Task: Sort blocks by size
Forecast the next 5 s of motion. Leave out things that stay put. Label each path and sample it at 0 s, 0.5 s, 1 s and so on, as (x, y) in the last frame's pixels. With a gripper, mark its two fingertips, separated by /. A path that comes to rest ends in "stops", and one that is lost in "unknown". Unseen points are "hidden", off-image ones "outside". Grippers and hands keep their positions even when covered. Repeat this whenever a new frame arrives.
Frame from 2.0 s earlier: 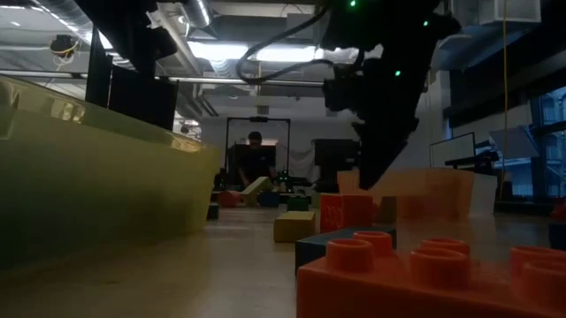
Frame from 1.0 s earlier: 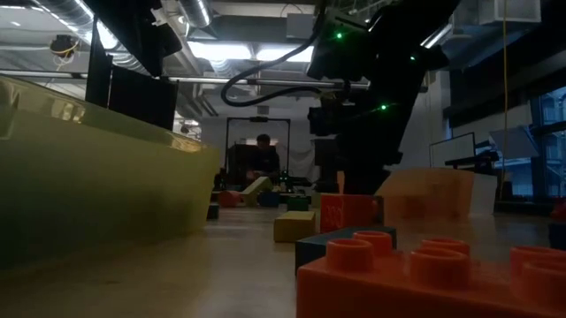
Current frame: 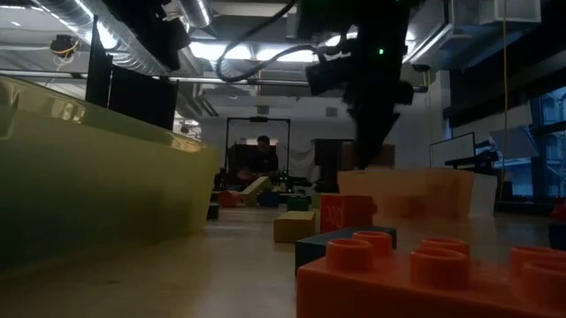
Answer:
plain wooden block: (367, 156) (402, 138) (416, 150) hidden hidden hidden hidden hidden hidden hidden hidden
red-orange block: (230, 199) (230, 199) (230, 199) (230, 199) (230, 199) (230, 199) (230, 199) (229, 199) (199, 176) (147, 134) (102, 97)
robot's left gripper: (176, 70)/(160, 53) (187, 69)/(174, 53) (237, 105)/(240, 97) (233, 140)/(245, 136) (223, 145)/(236, 142) (219, 154)/(233, 152) (218, 181)/(234, 180) (221, 200)/(237, 200) (219, 198)/(228, 199) (179, 142)/(187, 139) (76, 100)/(80, 93)
robot's right gripper: (361, 167)/(361, 165) (399, 143)/(398, 140) (415, 159)/(415, 156) (417, 160)/(416, 156) (413, 119)/(413, 117) (420, 85)/(422, 84) (433, 90)/(436, 90) (465, 106)/(469, 108) stops

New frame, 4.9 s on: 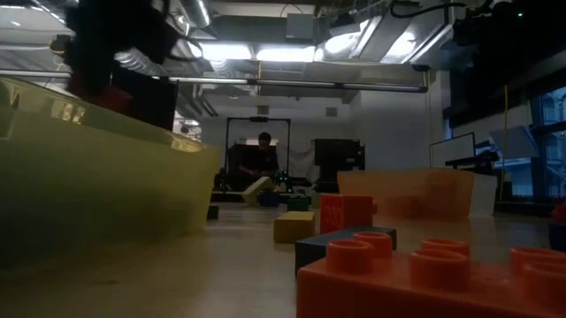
long yellow block: (257, 190) (257, 190) (257, 190) (257, 190) (257, 190) (257, 190) (257, 190) (257, 190) (258, 177) (268, 160) (313, 127)
robot's left gripper: (93, 105)/(98, 98) outside outside (202, 95)/(213, 90) (251, 123)/(260, 123) (255, 167)/(262, 169) (256, 175)/(265, 175) (258, 179)/(266, 180) (258, 183)/(264, 184) (263, 145)/(267, 143) (217, 94)/(217, 83)
robot's right gripper: (467, 104)/(471, 105) (467, 104)/(471, 105) (467, 104)/(471, 106) (450, 96)/(455, 98) stops

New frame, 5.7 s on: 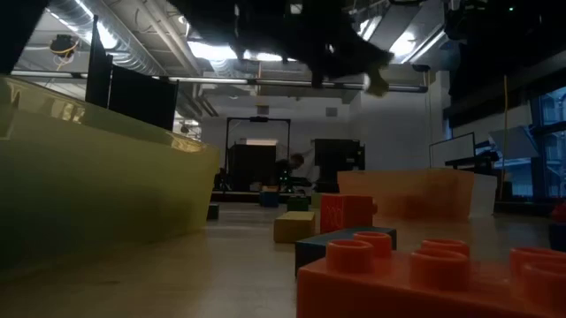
long yellow block: (375, 81) (372, 151) hidden hidden hidden hidden hidden hidden hidden hidden hidden
red toy brick: (561, 213) (561, 213) (561, 213) (561, 213) (561, 213) (561, 213) hidden hidden hidden hidden (350, 66)
robot's left gripper: (374, 64)/(379, 56) (368, 148)/(375, 145) (360, 145)/(372, 140) (317, 114)/(323, 110) (262, 57)/(262, 50) (197, 75)/(194, 63) (183, 69)/(180, 55) stops
robot's right gripper: (450, 95)/(454, 98) (472, 77)/(476, 88) (480, 75)/(487, 87) (511, 90)/(521, 101) (558, 135)/outside (558, 170)/outside outside outside outside (549, 180)/(555, 180) (325, 56)/(332, 85)

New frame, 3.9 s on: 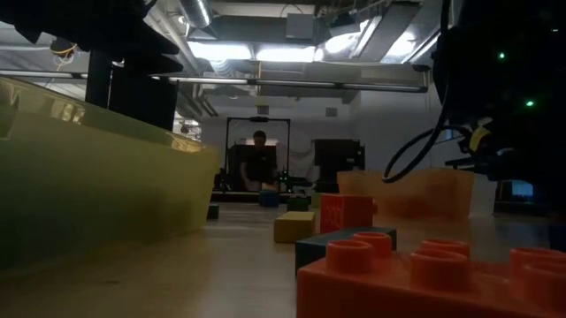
red toy brick: hidden hidden (350, 66) (274, 84) (178, 105) hidden hidden hidden hidden hidden hidden
robot's left gripper: (182, 67)/(179, 54) (182, 67)/(179, 53) (182, 68)/(179, 53) (182, 70)/(179, 55) (183, 70)/(180, 56) (183, 70)/(180, 56) (182, 72)/(179, 58) (179, 83)/(175, 71) (171, 109)/(168, 98) stops
robot's right gripper: outside outside (375, 89)/(383, 112) outside/(199, 26) (158, 81)/(168, 103) (162, 62)/(178, 97) (238, 108)/(255, 124) (288, 161)/(312, 169) (288, 183)/(314, 189) (287, 204)/(314, 209) (291, 206)/(309, 210)

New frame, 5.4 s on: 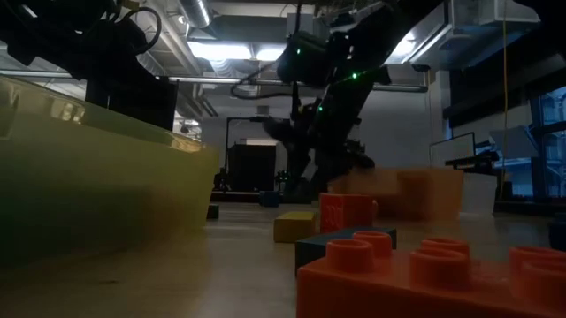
green toy brick: (299, 190) (263, 154) (215, 87) hidden hidden hidden hidden hidden hidden hidden hidden
robot's left gripper: (172, 107)/(169, 96) (173, 107)/(170, 96) (176, 101)/(173, 90) (184, 85)/(182, 71) (185, 86)/(183, 71) (190, 84)/(191, 67) (226, 105)/(238, 93) (249, 167)/(266, 157) (254, 186)/(270, 175) (258, 186)/(275, 174) (257, 190)/(274, 178)
robot's right gripper: (288, 192)/(305, 197) (255, 150)/(271, 162) (204, 73)/(218, 99) (174, 46)/(188, 77) (159, 66)/(182, 107) (232, 46)/(242, 77) (322, 62)/(330, 71) (374, 95)/(377, 95) (388, 101)/(388, 93) (388, 101)/(387, 93) (383, 99)/(384, 92)

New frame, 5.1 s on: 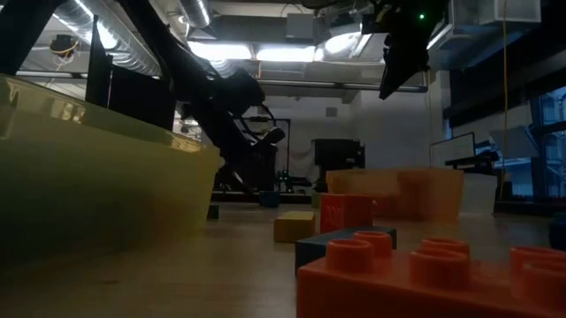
blue block: (269, 199) (269, 199) (269, 199) (284, 179) (316, 165) (348, 150) (370, 156) hidden hidden hidden hidden
robot's left gripper: (257, 194)/(274, 182) (259, 196)/(275, 184) (266, 202)/(281, 191) (294, 176)/(296, 175) (334, 113)/(335, 110) (343, 142)/(346, 140) (370, 147)/(377, 142) (368, 145)/(379, 134) (320, 78)/(326, 70) (227, 82)/(229, 73) (204, 105)/(205, 95)
robot's right gripper: (381, 99)/(382, 91) (381, 99)/(382, 92) (383, 100)/(383, 92) (402, 78)/(404, 74) (406, 64)/(413, 66) (387, 64)/(395, 67) (383, 69)/(392, 71) (383, 69)/(391, 72) (372, 76)/(378, 79) (331, 142)/(331, 140) (325, 184)/(322, 178)

